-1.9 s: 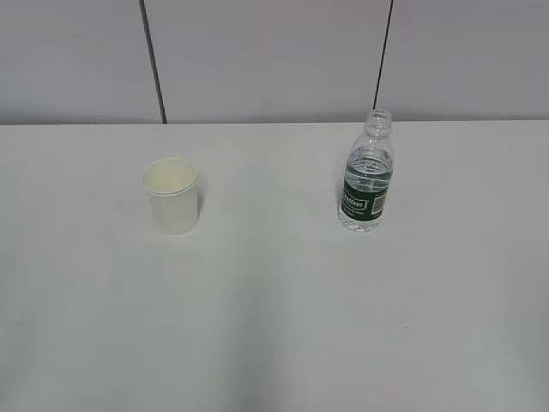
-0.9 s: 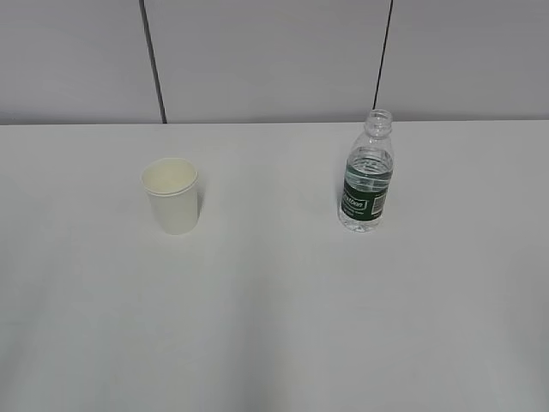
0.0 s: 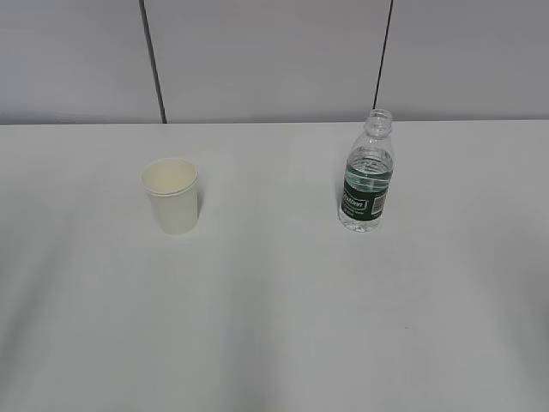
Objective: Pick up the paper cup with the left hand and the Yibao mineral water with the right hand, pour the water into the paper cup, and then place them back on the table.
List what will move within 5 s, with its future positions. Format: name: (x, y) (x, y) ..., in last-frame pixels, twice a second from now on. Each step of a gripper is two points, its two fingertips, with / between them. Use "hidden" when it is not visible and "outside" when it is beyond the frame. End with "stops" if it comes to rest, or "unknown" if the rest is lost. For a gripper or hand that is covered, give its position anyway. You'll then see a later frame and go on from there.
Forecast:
robot's left gripper: outside outside outside outside outside/(21, 108) outside/(24, 114) outside/(19, 122) outside/(21, 131) (40, 161)/(80, 170) (82, 211)/(116, 222) (94, 227)/(126, 239)
robot's right gripper: outside outside outside outside (515, 110)/outside (509, 96)/outside (510, 110)/outside (481, 130)/(533, 124) (447, 153)/(494, 142) (430, 179)/(474, 169) (423, 182)/(466, 171)

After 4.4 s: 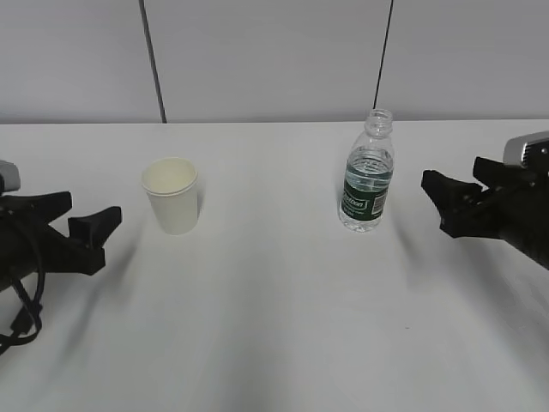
robot's left gripper: (78, 203)/(112, 214) (94, 227)/(126, 239) (94, 225)/(127, 238) (133, 216)/(166, 231) (145, 194)/(179, 206) (152, 195)/(185, 207) (156, 188)/(189, 199) (166, 188)/(199, 200) stops
robot's right gripper: (431, 178)/(474, 167) (425, 182)/(467, 171) (420, 184)/(462, 172) (420, 188)/(462, 175) (420, 188)/(462, 175) (420, 188)/(462, 175) (420, 188)/(462, 175) (420, 188)/(462, 175) (420, 188)/(462, 175) (420, 187)/(461, 176) (404, 198)/(448, 186)

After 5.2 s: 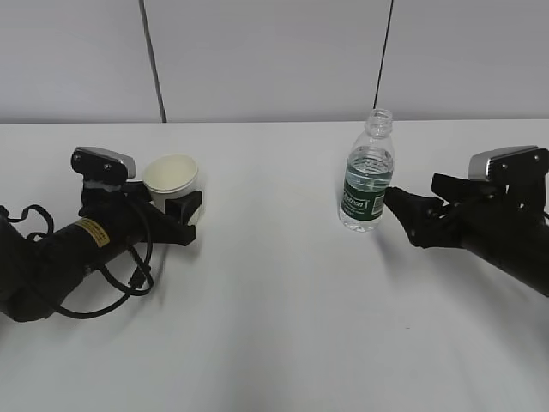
white paper cup: (173, 192) (173, 192) (173, 192) (173, 192) (173, 192) (175, 193) (195, 203) (218, 212) (236, 217) (250, 214) (261, 210)
clear water bottle with green label: (367, 175) (367, 175) (360, 173) (358, 172) (359, 170) (360, 169) (359, 170) (356, 170) (353, 166) (348, 157) (344, 148)
robot's left gripper: (170, 190)/(196, 198) (171, 190)/(195, 198) (171, 190)/(195, 198) (171, 190)/(195, 198) (171, 190)/(196, 198) (172, 190)/(196, 199) (190, 198)/(213, 209) (221, 211)/(242, 224) (237, 216)/(257, 230) (249, 208)/(269, 223) (259, 201)/(278, 216)
robot's right gripper: (393, 195)/(435, 184) (370, 189)/(406, 179) (341, 181)/(373, 169) (334, 174)/(366, 162) (336, 180)/(366, 170) (340, 177)/(365, 169) (340, 178)/(365, 169) (338, 182)/(363, 169) (335, 182)/(359, 165) (330, 169)/(351, 147) (329, 166)/(348, 143)

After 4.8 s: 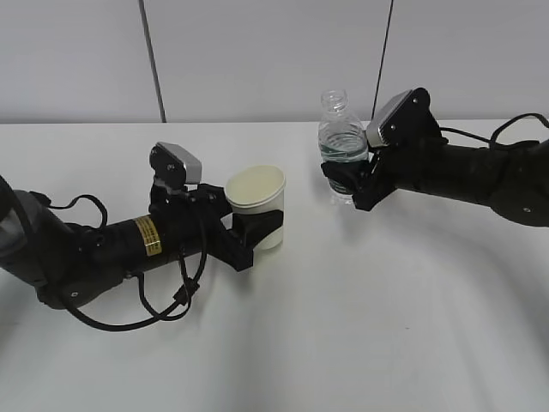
white paper cup: (256, 209) (267, 212) (277, 215) (281, 214) (282, 212) (284, 212) (288, 211) (292, 210) (296, 210) stops
clear water bottle with green label: (344, 150) (343, 146) (342, 141) (343, 132) (345, 126) (345, 125) (345, 123) (345, 123) (344, 128) stops
robot's left gripper: (257, 202)/(276, 217) (262, 203)/(280, 219) (281, 208)/(299, 226) (280, 211)/(298, 229) (282, 206)/(299, 224) (283, 208)/(301, 226) (285, 205)/(302, 223) (296, 203)/(313, 222) stops
robot's right gripper: (329, 165)/(349, 141) (329, 168)/(346, 145) (329, 156)/(345, 131) (332, 145)/(345, 115) (332, 145)/(341, 113) (334, 138)/(341, 105) (335, 139)/(341, 105) (335, 139)/(339, 105) (338, 143)/(340, 109) stops

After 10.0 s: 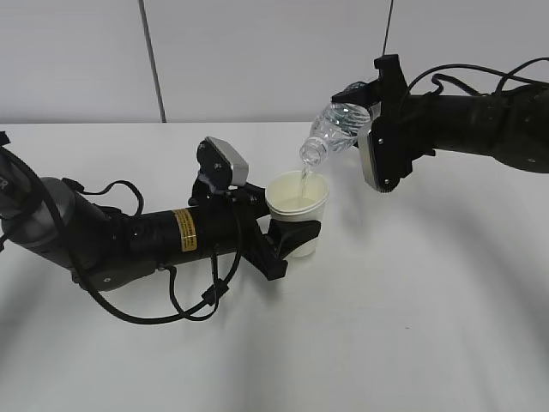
white paper cup: (297, 214) (297, 214) (297, 214) (296, 214) (293, 211) (290, 210) (260, 198) (223, 183) (193, 176) (164, 169) (160, 172)
clear water bottle with green label: (342, 123) (343, 118) (345, 117) (347, 110) (346, 105) (354, 108) (357, 109) (359, 109) (359, 121) (359, 133) (359, 131)
robot's left gripper: (296, 207)/(313, 226) (295, 208)/(313, 227) (295, 208)/(313, 227) (295, 208)/(312, 227) (292, 205)/(310, 223) (289, 204)/(307, 222) (259, 191)/(277, 206) (222, 178)/(241, 190) (195, 163)/(214, 174) (162, 163)/(182, 172) (158, 168)/(179, 177)
robot's right gripper: (345, 130)/(339, 99) (347, 126)/(342, 95) (345, 126)/(343, 94) (341, 127)/(348, 94) (336, 124)/(352, 98) (338, 124)/(359, 107) (341, 123)/(363, 114) (341, 121)/(364, 113) (343, 127)/(366, 122) (342, 142)/(364, 139) (342, 139)/(364, 137)

